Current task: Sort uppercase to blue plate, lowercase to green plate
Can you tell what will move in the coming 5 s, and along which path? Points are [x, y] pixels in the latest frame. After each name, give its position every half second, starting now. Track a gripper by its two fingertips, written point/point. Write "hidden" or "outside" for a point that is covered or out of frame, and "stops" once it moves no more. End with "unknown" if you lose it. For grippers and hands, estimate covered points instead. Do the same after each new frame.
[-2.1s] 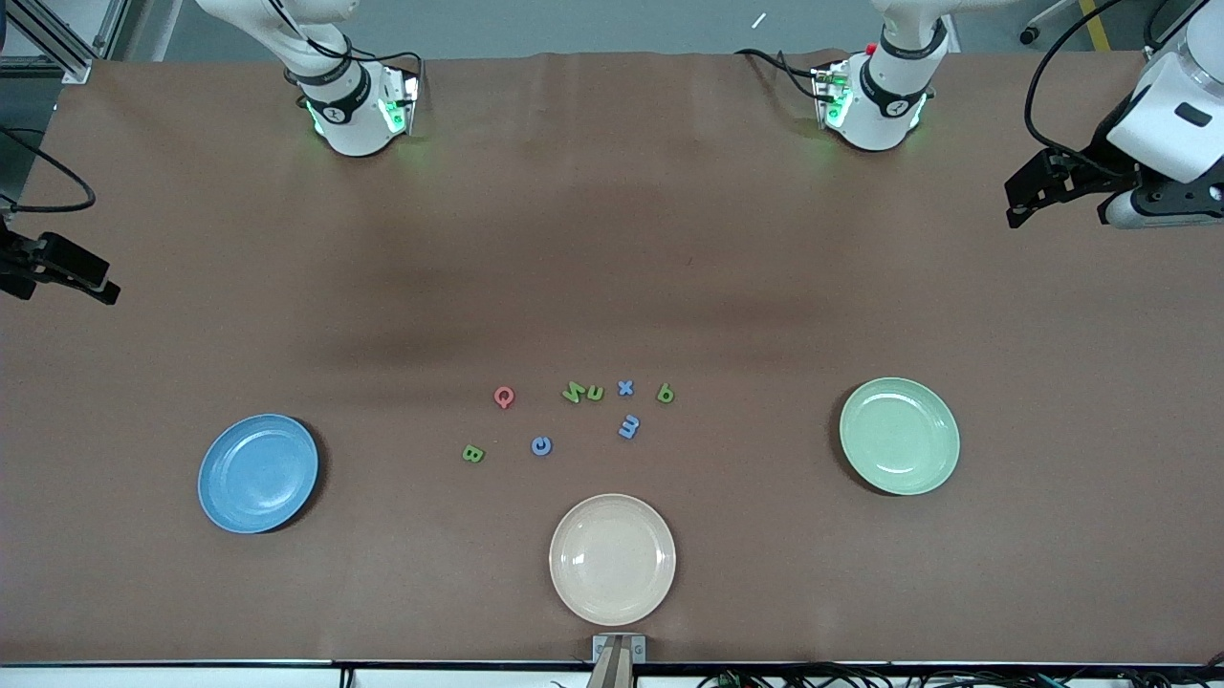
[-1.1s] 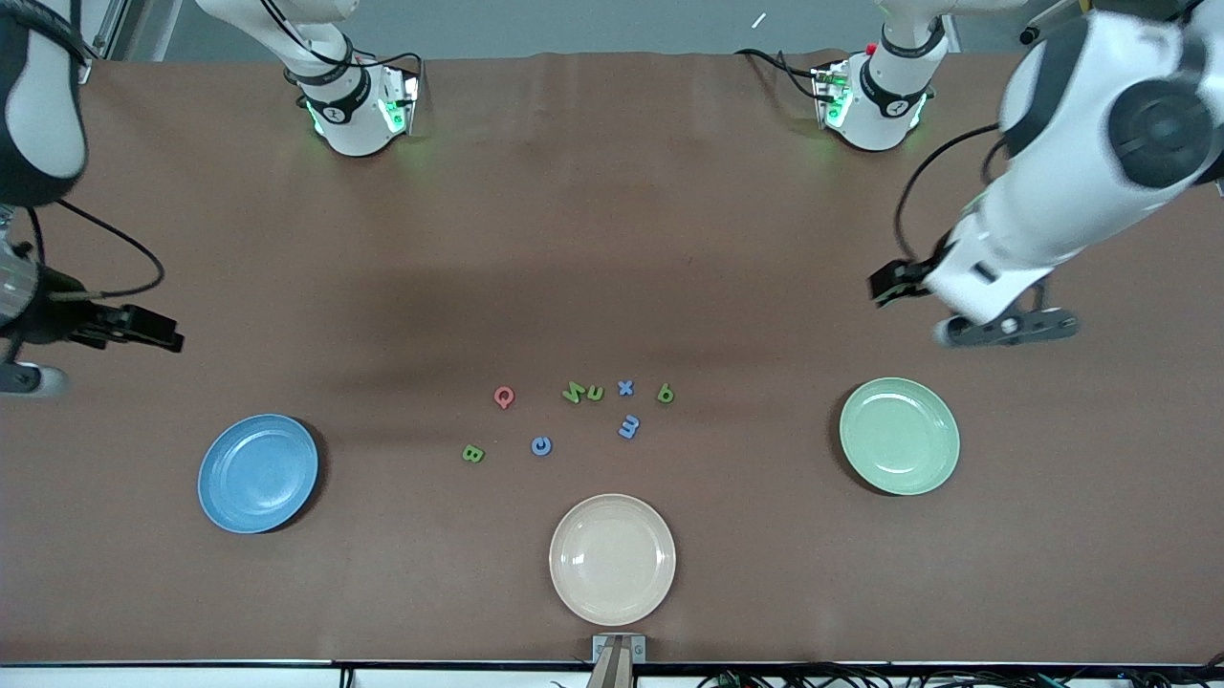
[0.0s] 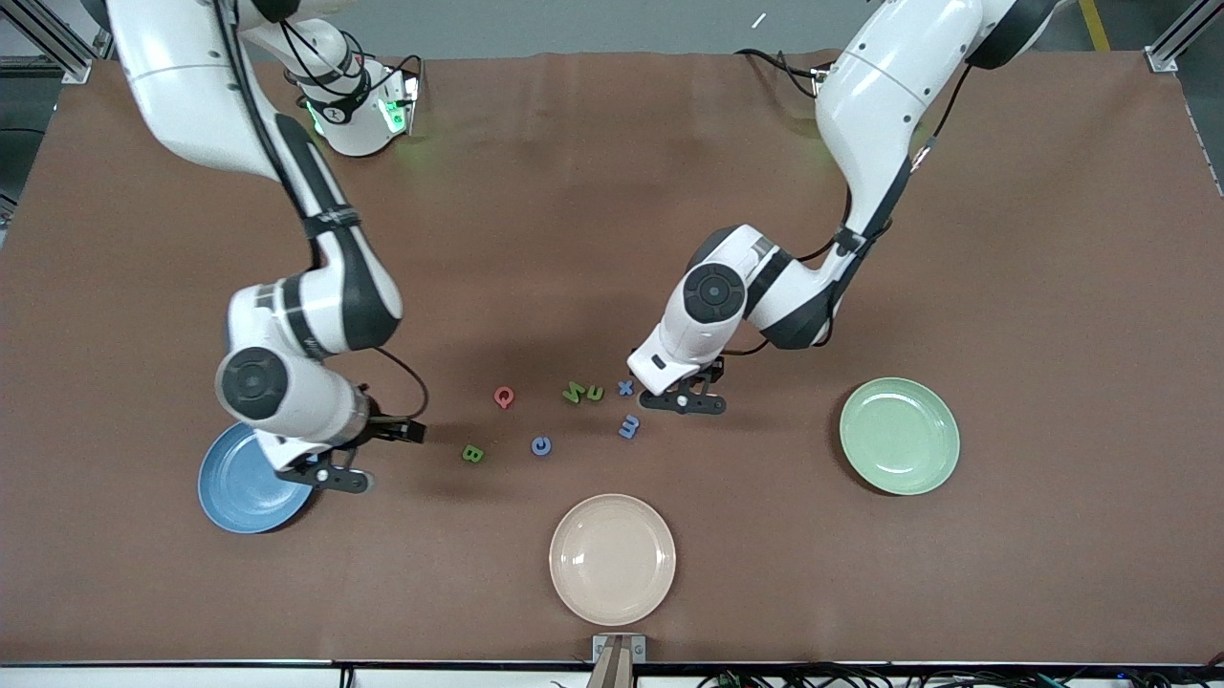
green uppercase letter B: [472, 453] [472, 453] hidden hidden hidden hidden hidden [281, 495] stops
robot's left gripper: [647, 378]/[689, 382] [647, 383]/[679, 388] [648, 388]/[676, 393] [657, 395]/[671, 398] [750, 443]/[766, 443] [856, 468]/[872, 467] [884, 439]/[899, 436] [867, 431]/[913, 424] [767, 420]/[818, 409] [672, 426]/[710, 408] [611, 443]/[636, 418]
robot's right gripper: [357, 427]/[411, 435] [454, 437]/[498, 458] [453, 449]/[493, 469] [464, 454]/[481, 463] [442, 450]/[459, 457] [302, 480]/[322, 481] [250, 492]/[282, 489] [298, 475]/[346, 478] [431, 429]/[477, 442] [467, 406]/[509, 419] [483, 384]/[522, 396]

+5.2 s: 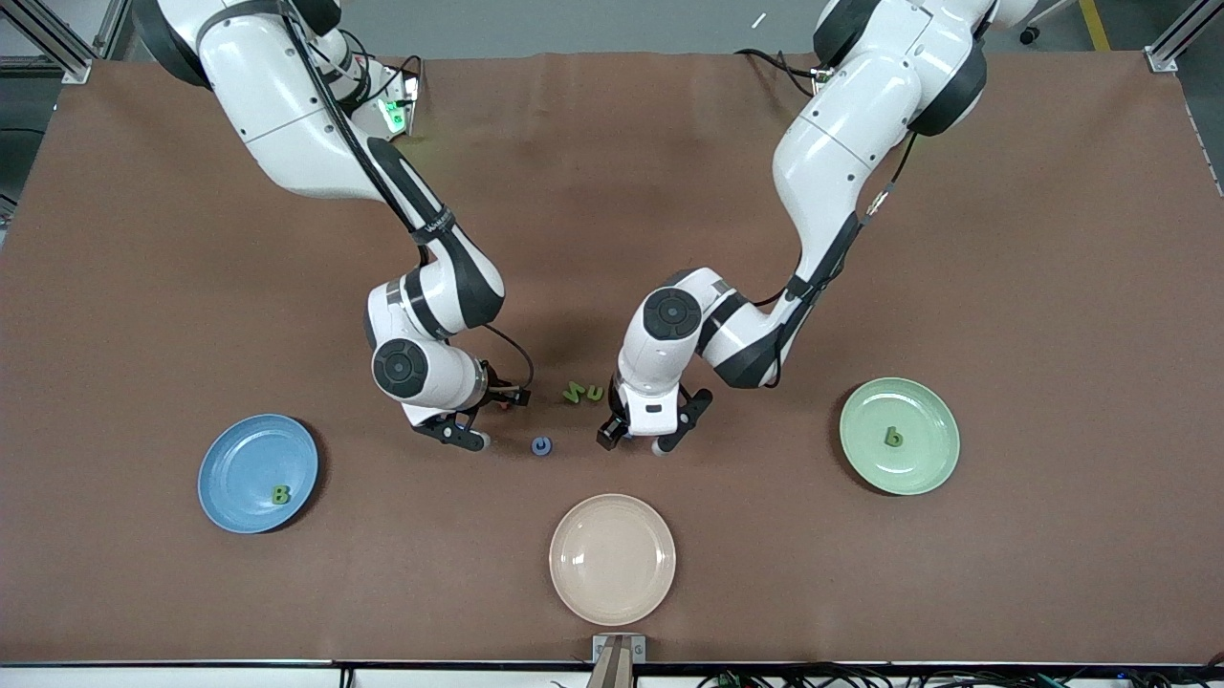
robot's left gripper: [610, 444]/[633, 418] [619, 446]/[637, 416] [620, 445]/[636, 417] [619, 447]/[630, 427] [627, 444]/[634, 432] [649, 454]/[652, 449] [668, 459]/[670, 454] [800, 464]/[804, 459] [898, 453]/[907, 446] [858, 455]/[895, 422] [692, 427]/[719, 383]
robot's right gripper: [485, 384]/[521, 395] [497, 387]/[522, 394] [500, 389]/[517, 394] [434, 426]/[451, 430] [275, 458]/[295, 457] [222, 454]/[256, 448] [292, 453]/[339, 450] [430, 428]/[475, 439] [472, 447]/[519, 452] [511, 444]/[556, 443] [523, 446]/[556, 445]

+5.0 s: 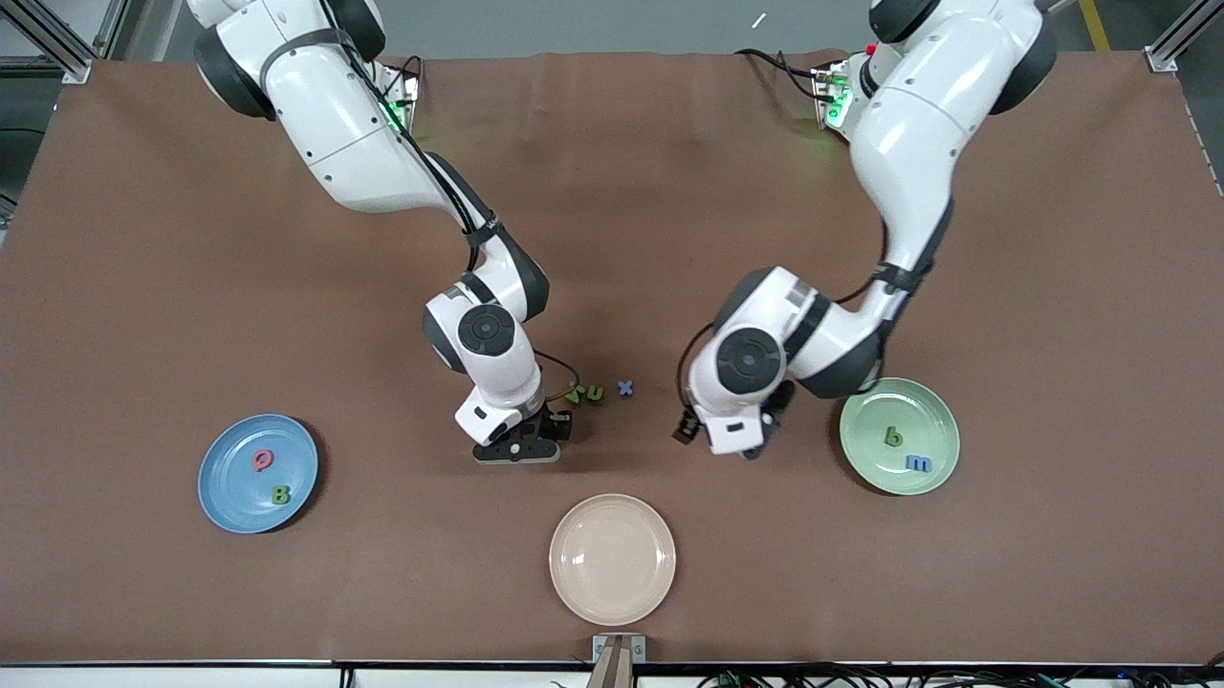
robot's left gripper: [689, 426]/[715, 382] [631, 413]/[638, 367] [628, 419]/[628, 375] [627, 418]/[626, 375] [619, 409]/[618, 368] [619, 403]/[618, 366] [620, 400]/[620, 373] [624, 394]/[625, 380] [678, 416]/[681, 402] [805, 438]/[812, 424] [888, 443]/[896, 429]
robot's right gripper: [524, 447]/[555, 445] [529, 449]/[547, 448] [476, 473]/[495, 473] [367, 489]/[388, 486] [273, 477]/[293, 471] [278, 467]/[304, 458] [310, 473]/[354, 452] [379, 470]/[421, 440] [479, 457]/[514, 417] [548, 423]/[578, 381] [566, 406]/[595, 367]

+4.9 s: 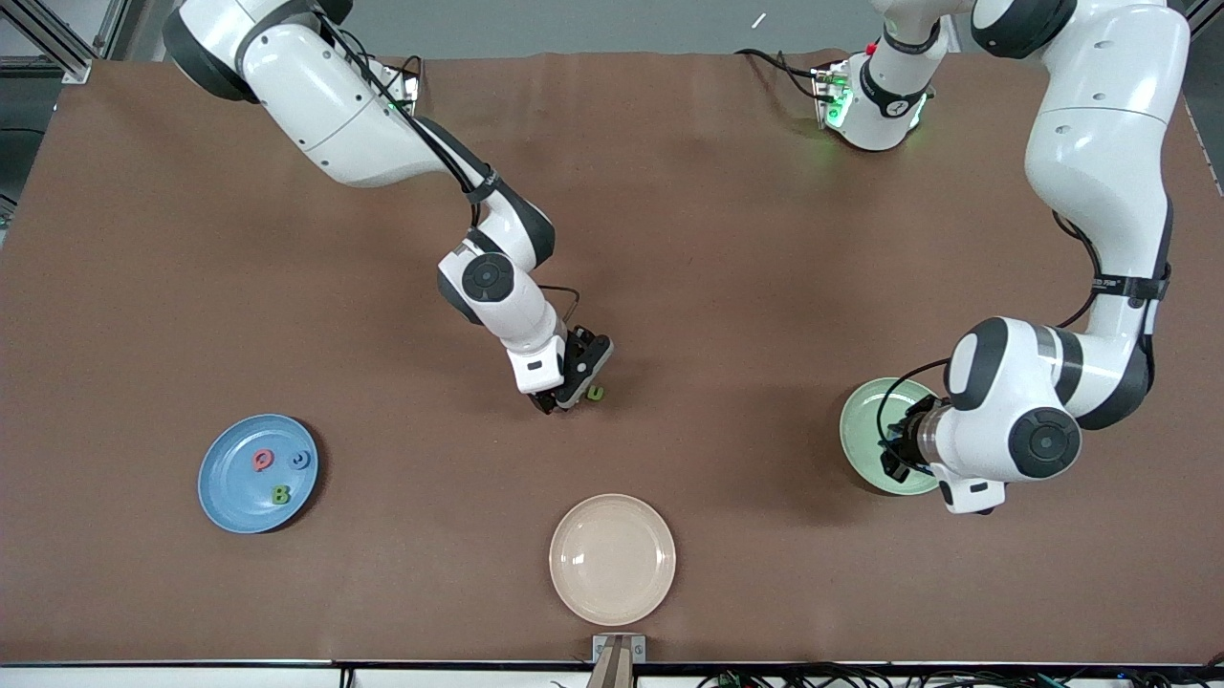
robot's left gripper: [883, 445]/[890, 431] [898, 432]/[907, 418] [885, 446]/[914, 402] [774, 425]/[804, 381] [659, 405]/[688, 361] [599, 417]/[624, 383] [583, 417]/[607, 390] [574, 419]/[599, 393] [577, 410]/[600, 385] stops
robot's right gripper: [565, 407]/[594, 367] [566, 407]/[593, 371] [581, 398]/[591, 385] [562, 411]/[573, 399] [508, 435]/[521, 424] [395, 458]/[413, 448] [285, 454]/[303, 448] [261, 464]/[290, 455] [237, 475]/[281, 463] [165, 461]/[231, 447] [122, 424]/[198, 409]

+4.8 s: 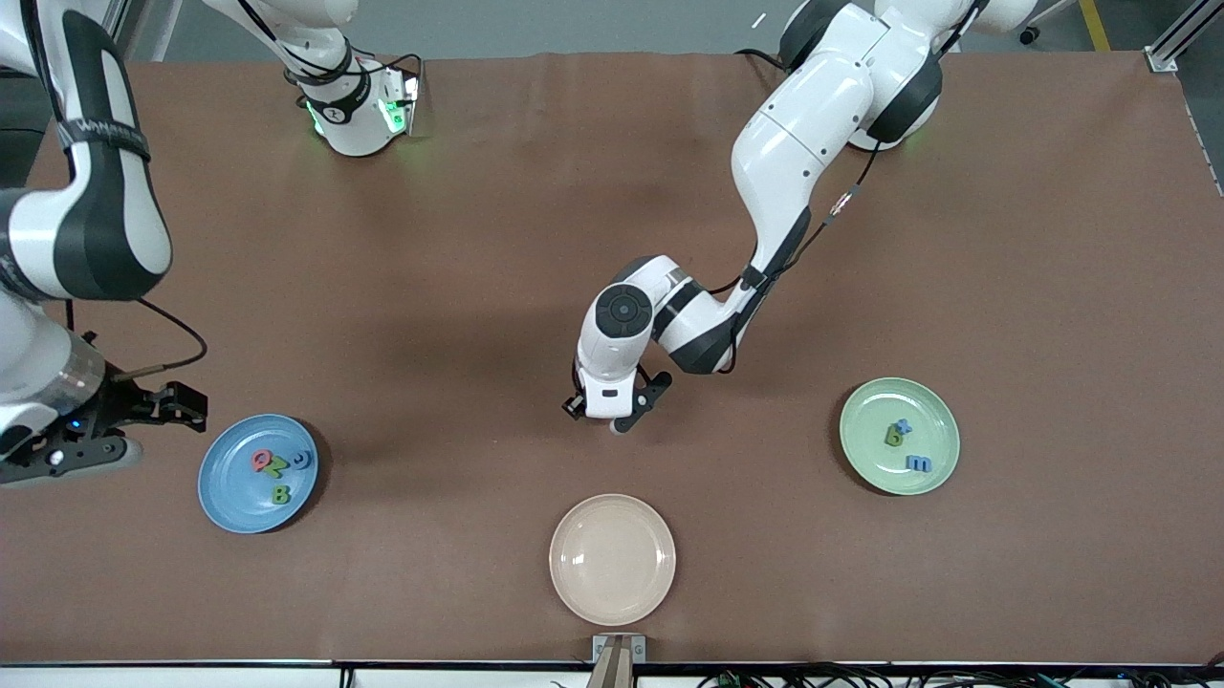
robot's left gripper: [579, 412]/[600, 390] [584, 407]/[595, 394] [585, 406]/[594, 396] [600, 417]/[609, 406] [719, 457]/[729, 446] [888, 459]/[902, 450] [939, 449]/[952, 441] [929, 453]/[958, 434] [971, 436]/[1024, 408] [1004, 402]/[1068, 373] [1021, 310]/[1100, 292]
robot's right gripper: [127, 441]/[201, 426] [118, 392]/[198, 377] [100, 325]/[176, 318] [93, 283]/[171, 277] [63, 293]/[143, 291] [36, 299]/[120, 299] [41, 276]/[124, 276] [41, 278]/[124, 277] [25, 279]/[109, 280] stops

